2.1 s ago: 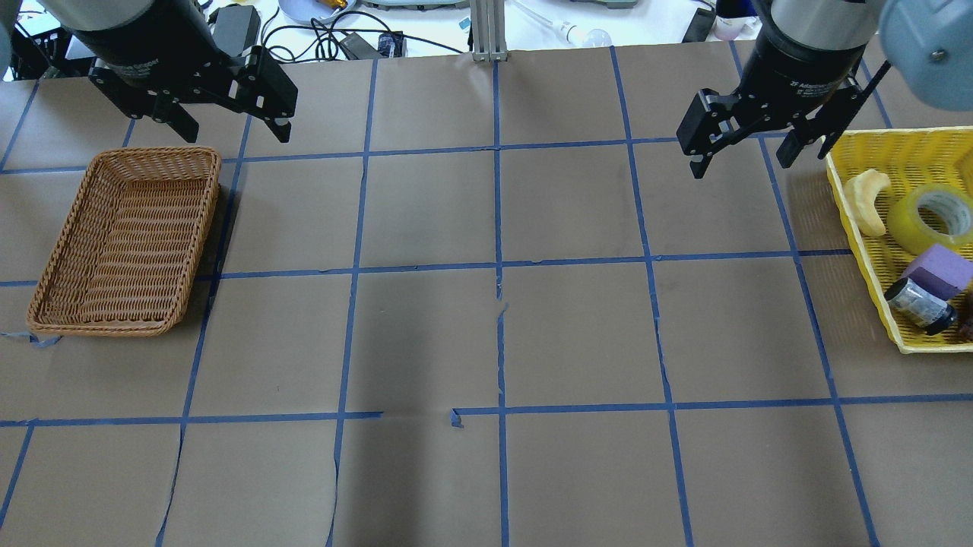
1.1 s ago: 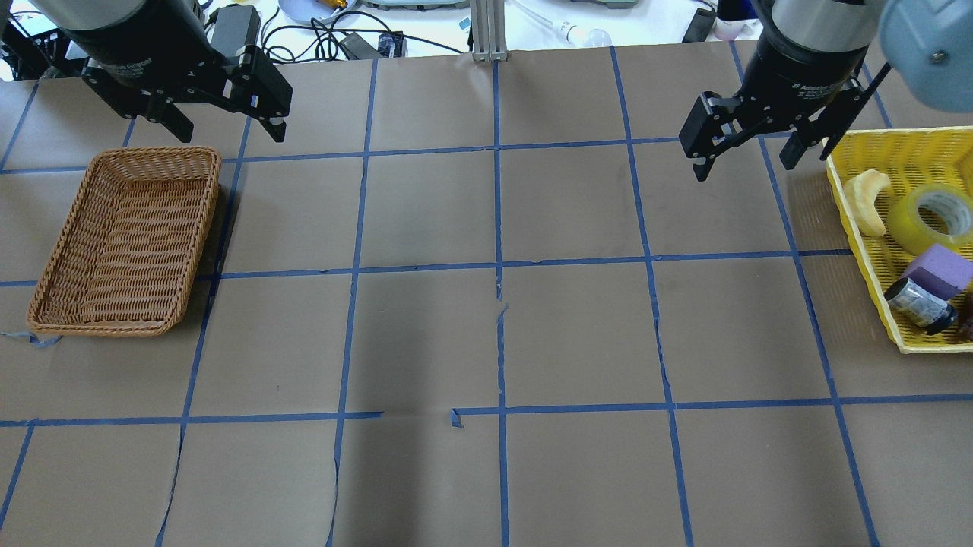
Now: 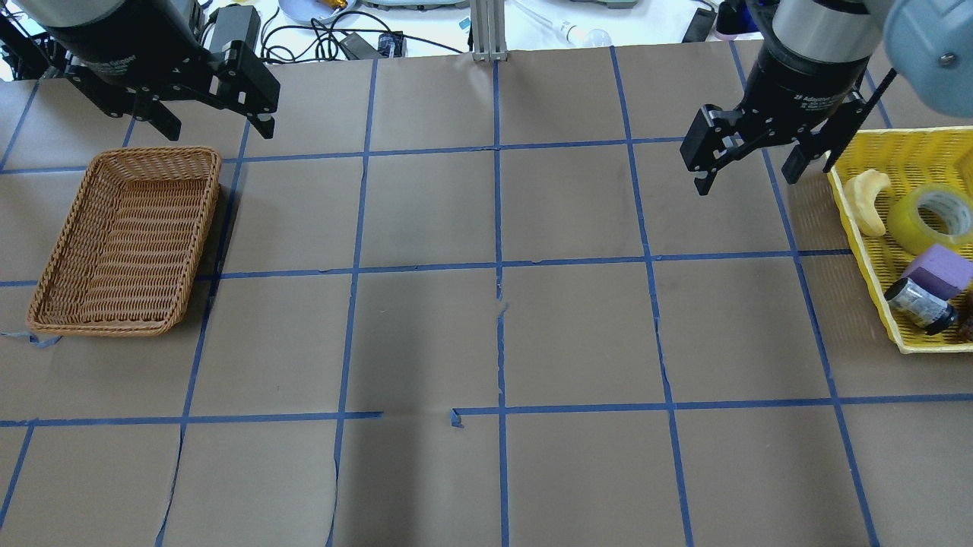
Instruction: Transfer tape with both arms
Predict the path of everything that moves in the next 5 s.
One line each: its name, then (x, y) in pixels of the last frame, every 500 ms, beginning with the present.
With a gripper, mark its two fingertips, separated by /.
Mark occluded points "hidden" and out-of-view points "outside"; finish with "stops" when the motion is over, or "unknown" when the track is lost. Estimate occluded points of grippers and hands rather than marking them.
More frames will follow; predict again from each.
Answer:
yellow tape roll: (932, 222) (932, 222) (932, 222) (932, 222) (932, 222) (932, 222) (932, 222) (938, 224) (953, 209) (939, 162) (775, 161)
robot's right gripper: (703, 189)/(784, 179) (702, 190)/(783, 180) (697, 192)/(778, 182) (685, 200)/(765, 187) (802, 164)/(876, 156) (914, 178)/(971, 167) (890, 215)/(944, 208) (886, 230)/(937, 226) (921, 228)/(934, 227) (932, 152)/(947, 149) (714, 137)/(729, 136)

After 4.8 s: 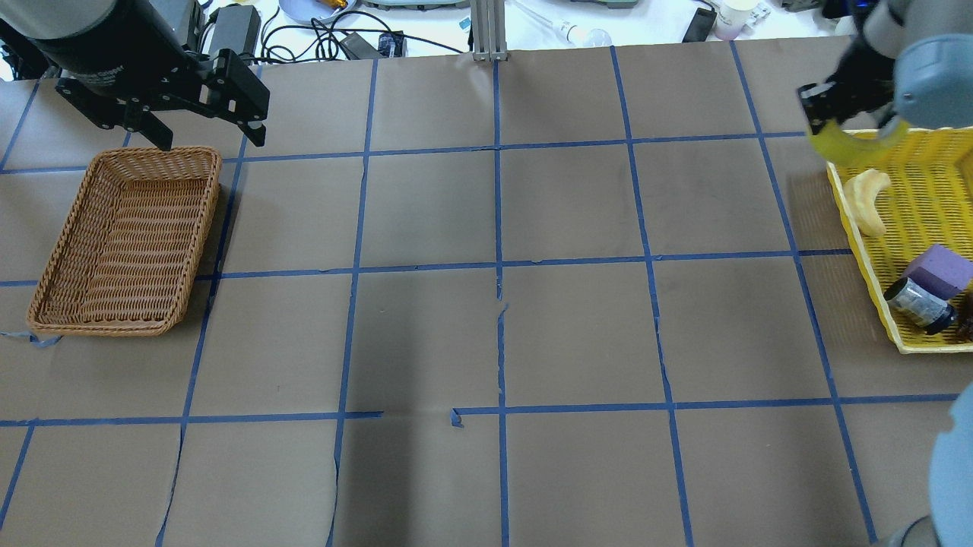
yellow tape roll: (859, 134) (636, 206) (533, 294) (496, 337) (493, 337) (493, 337) (493, 337) (493, 337) (430, 302) (362, 263) (288, 227)
robot's left gripper: (173, 144)/(259, 138) (173, 144)/(258, 139) (173, 145)/(258, 139) (173, 145)/(258, 139) (182, 150)/(266, 144) (302, 221)/(372, 196) (414, 319)/(470, 291) (432, 355)/(484, 329) (462, 349)/(486, 337) (424, 296)/(437, 292) (247, 223)/(260, 225)
robot's right gripper: (812, 128)/(828, 126) (589, 191)/(603, 192) (492, 289)/(505, 291) (461, 328)/(475, 331) (454, 288)/(506, 298) (590, 209)/(654, 214) (655, 223)/(730, 223) (661, 207)/(738, 206) (665, 199)/(744, 195) stops

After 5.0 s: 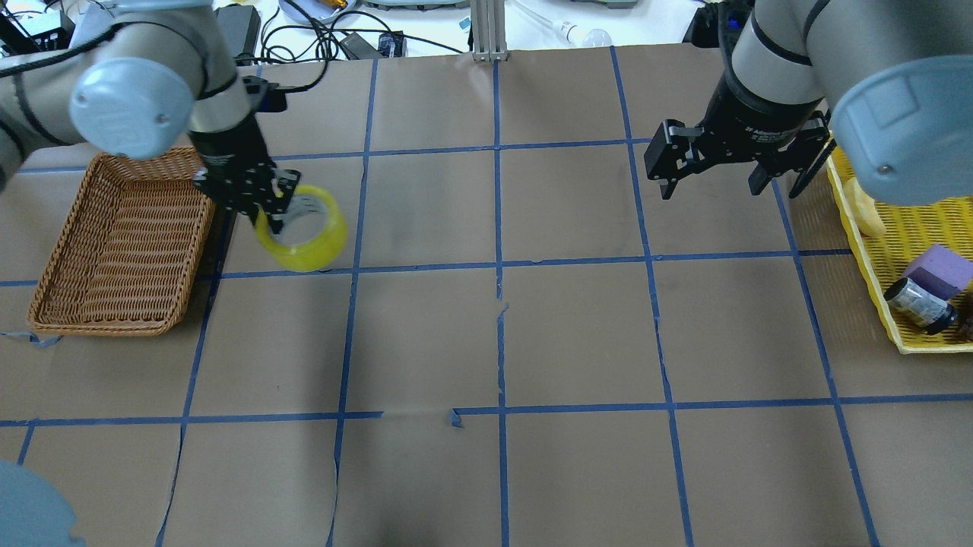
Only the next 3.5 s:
yellow tape roll: (301, 228) (159, 223) (131, 246) stops
robot's left gripper: (266, 228)/(280, 228) (120, 207)/(131, 211) (101, 236)/(112, 239) (80, 217)/(125, 227) (108, 184)/(179, 187) (160, 191)/(246, 194) (201, 180)/(284, 175) (204, 179)/(286, 169)

